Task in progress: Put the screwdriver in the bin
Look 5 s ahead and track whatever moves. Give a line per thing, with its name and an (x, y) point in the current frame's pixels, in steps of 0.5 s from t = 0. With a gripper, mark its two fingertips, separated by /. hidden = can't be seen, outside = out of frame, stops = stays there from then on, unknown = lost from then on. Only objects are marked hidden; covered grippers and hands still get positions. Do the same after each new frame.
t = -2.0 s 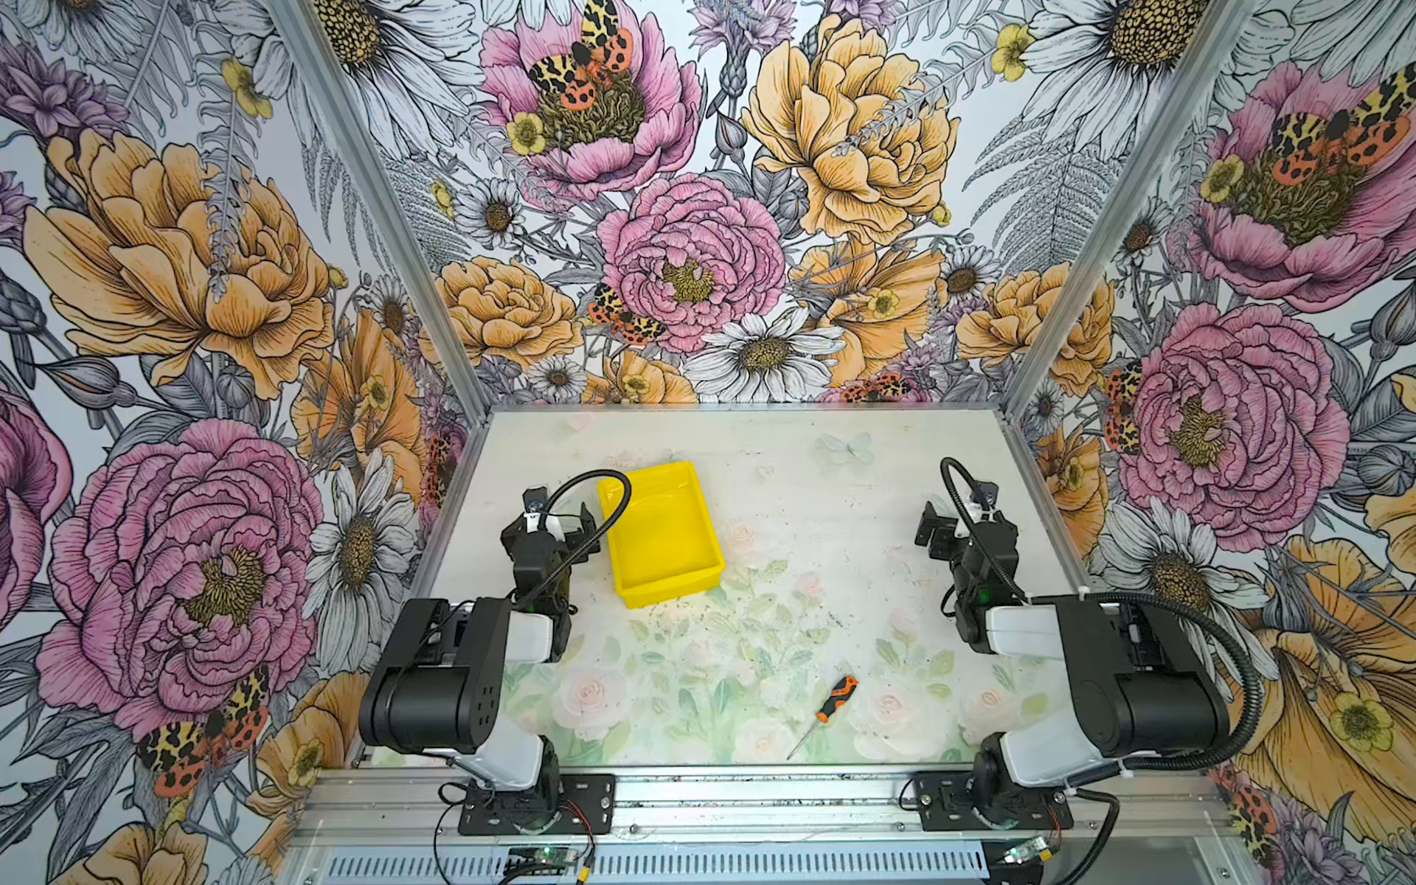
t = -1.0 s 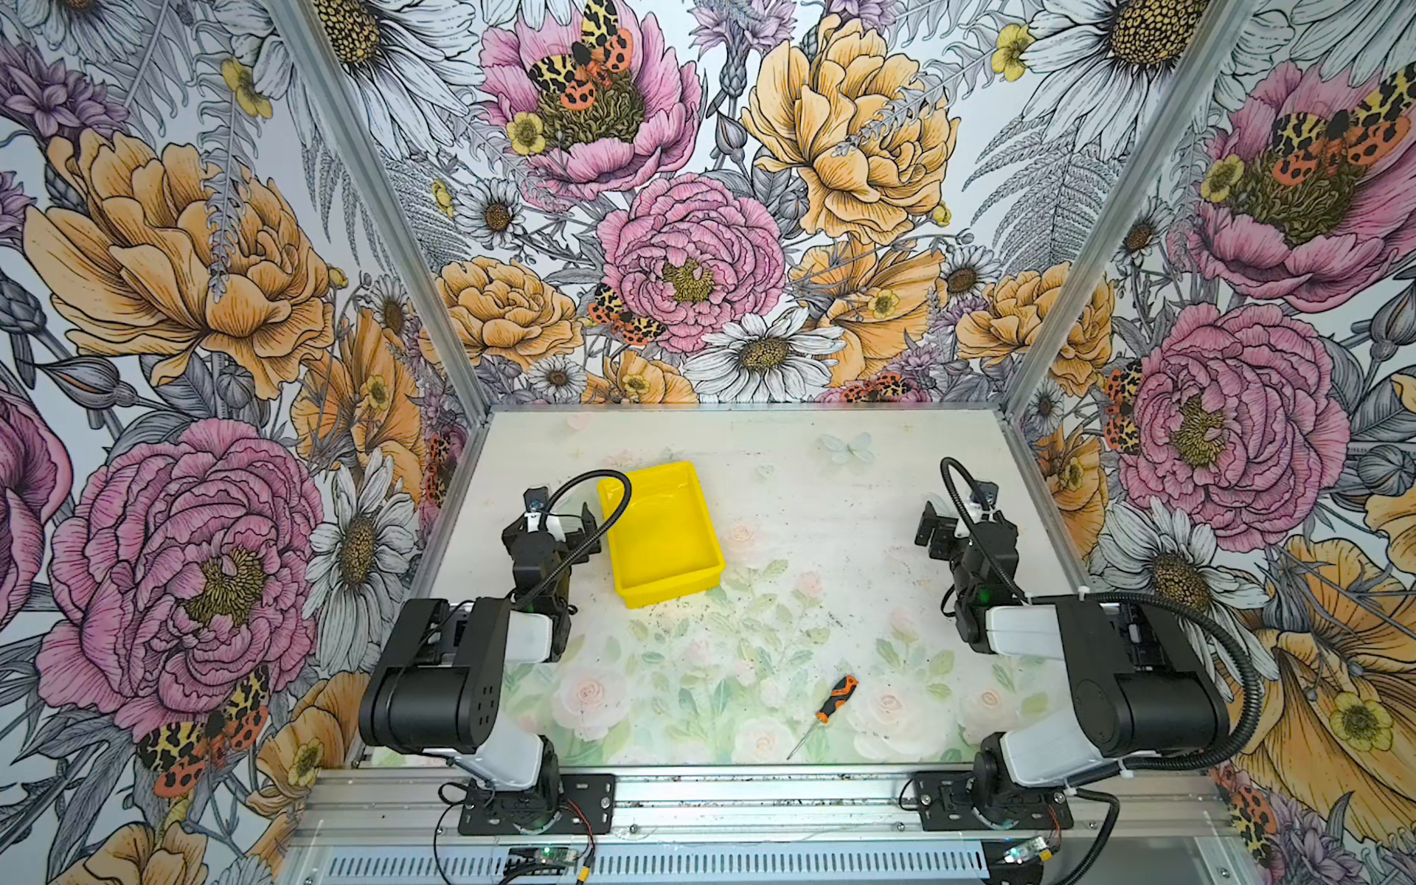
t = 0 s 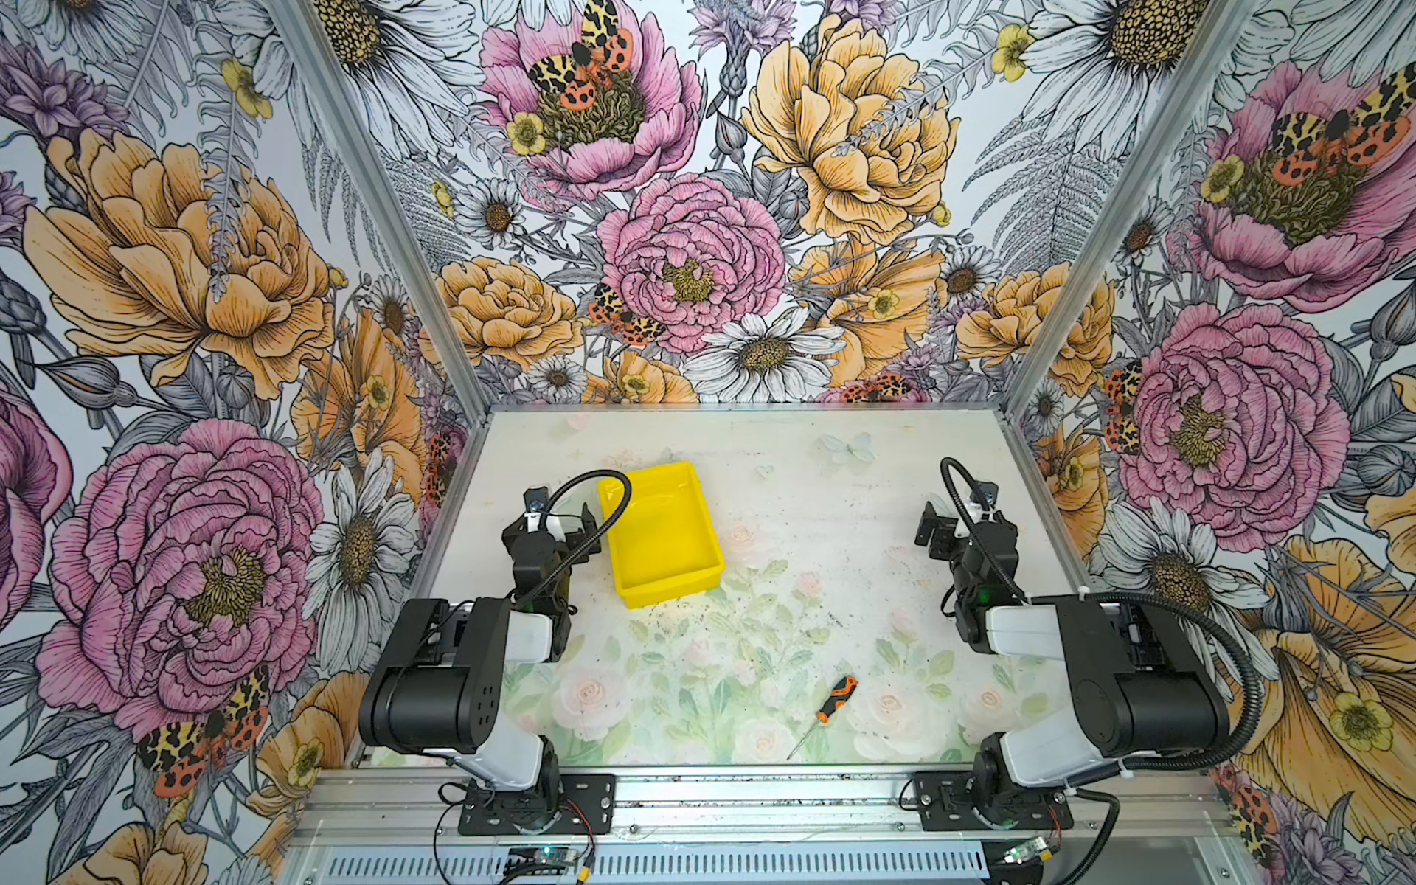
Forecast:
orange and black screwdriver: (825, 712) (825, 712) (825, 712) (825, 712) (825, 712) (825, 712) (825, 712) (841, 716) (835, 684) (772, 552) (692, 505)
left gripper: (538, 516)/(586, 511) (524, 507)/(575, 500) (518, 507)/(569, 498) (575, 524)/(619, 522) (612, 548)/(655, 548) (637, 571)/(682, 571) (628, 567)/(672, 567) (623, 565)/(667, 565) (615, 561)/(659, 561) (601, 558)/(645, 555) (593, 558)/(637, 556)
right gripper: (925, 516)/(965, 520) (923, 516)/(965, 520) (920, 518)/(962, 522) (891, 603)/(929, 604) (857, 659)/(894, 657) (825, 699)/(861, 695) (823, 701)/(857, 697) (832, 701)/(854, 699) (824, 669)/(844, 667) (761, 537)/(781, 535) (681, 492)/(700, 488)

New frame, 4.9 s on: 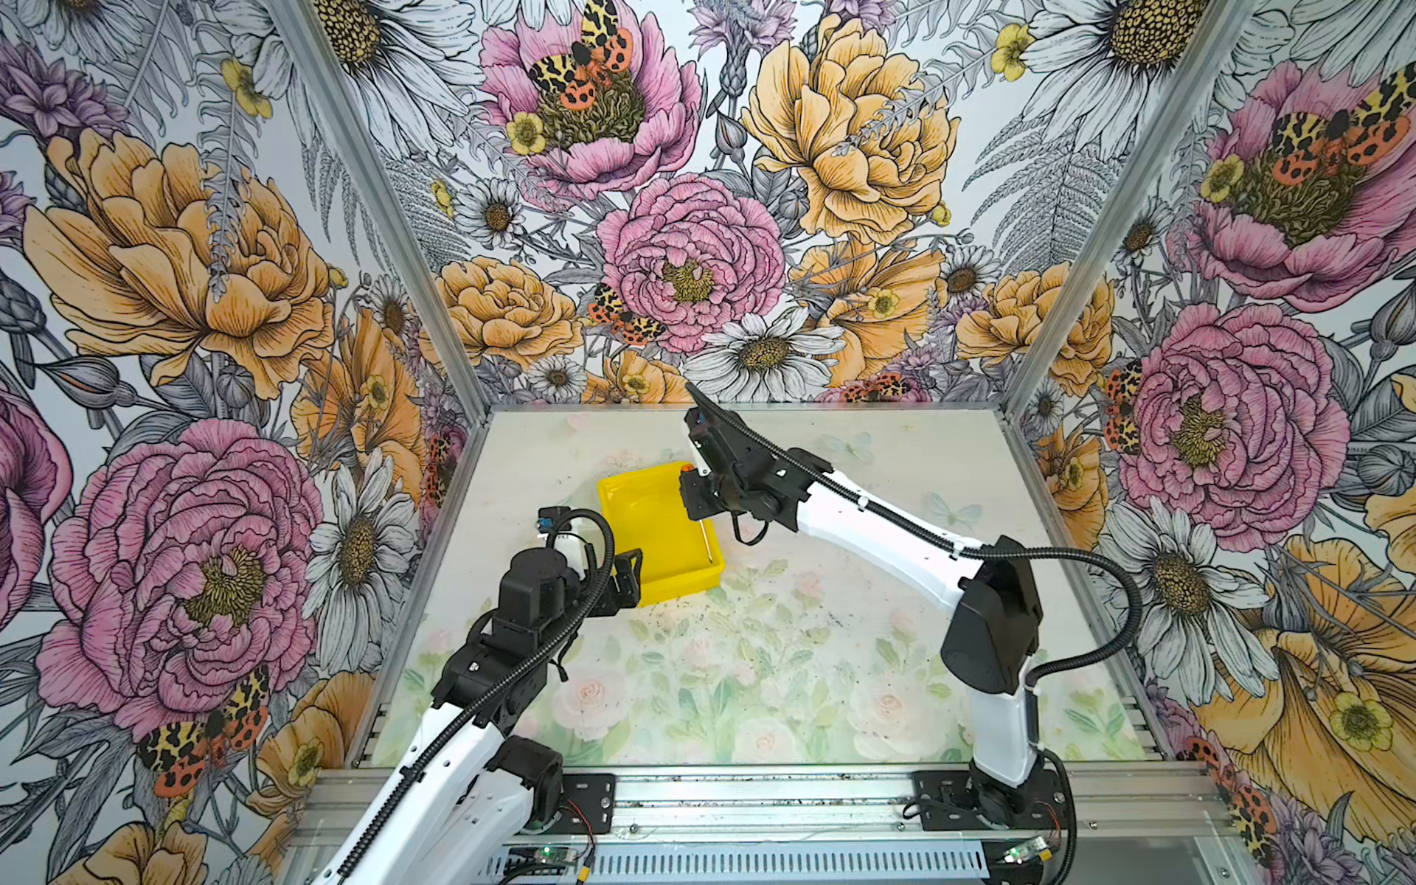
orange and black screwdriver: (697, 504) (657, 511) (662, 520) (664, 529) (666, 531) (657, 544) (651, 548) (659, 542) stops
left gripper: (595, 558)/(639, 555) (580, 560)/(624, 558) (575, 560)/(619, 558) (575, 560)/(619, 558) (573, 560)/(617, 558) (564, 558)/(608, 556) (544, 552)/(589, 548) (526, 546)/(573, 539) (514, 537)/(563, 530) (520, 529)/(570, 523) (527, 523)/(578, 516)
right gripper: (686, 491)/(706, 487) (646, 498)/(666, 493) (648, 509)/(668, 504) (651, 518)/(670, 513) (644, 511)/(677, 507) (648, 506)/(683, 499) (731, 506)/(767, 501) (882, 555)/(919, 557) (901, 553)/(941, 555) (907, 532)/(947, 535) (915, 519)/(954, 523)

